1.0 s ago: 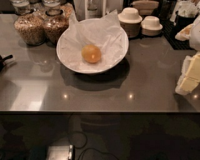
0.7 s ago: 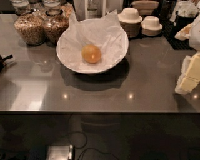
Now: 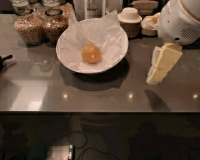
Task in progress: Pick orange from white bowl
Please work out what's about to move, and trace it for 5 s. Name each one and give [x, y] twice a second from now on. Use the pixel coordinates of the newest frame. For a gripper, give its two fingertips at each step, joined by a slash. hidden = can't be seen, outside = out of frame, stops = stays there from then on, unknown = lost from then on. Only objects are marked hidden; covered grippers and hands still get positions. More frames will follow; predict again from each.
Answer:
orange: [91, 54] [91, 54] [91, 54] [91, 54] [91, 54] [91, 54] [91, 54] [88, 56] [86, 58] [87, 57] [90, 57]
white paper liner: [92, 43] [92, 43] [92, 43] [92, 43] [92, 43] [92, 43] [92, 43] [91, 46] stops
robot gripper: [151, 82]/[142, 25] [133, 71]/[127, 21] [114, 60]/[112, 16] [101, 54]/[102, 14] [99, 55]/[102, 18] [93, 59]/[97, 27] [89, 62]/[93, 34] [84, 64]/[89, 43] [82, 66]/[86, 50] [83, 65]/[87, 49] [87, 65]/[91, 48]

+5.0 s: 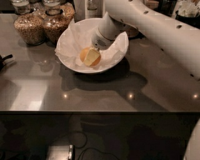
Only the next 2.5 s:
orange: [90, 57] [94, 49] [100, 38] [108, 25] [113, 22] [107, 37]
robot gripper: [87, 65]/[91, 48] [88, 58]/[93, 39] [93, 50]/[99, 26] [100, 41]/[107, 12] [104, 42]/[111, 5] [101, 59]/[101, 18]

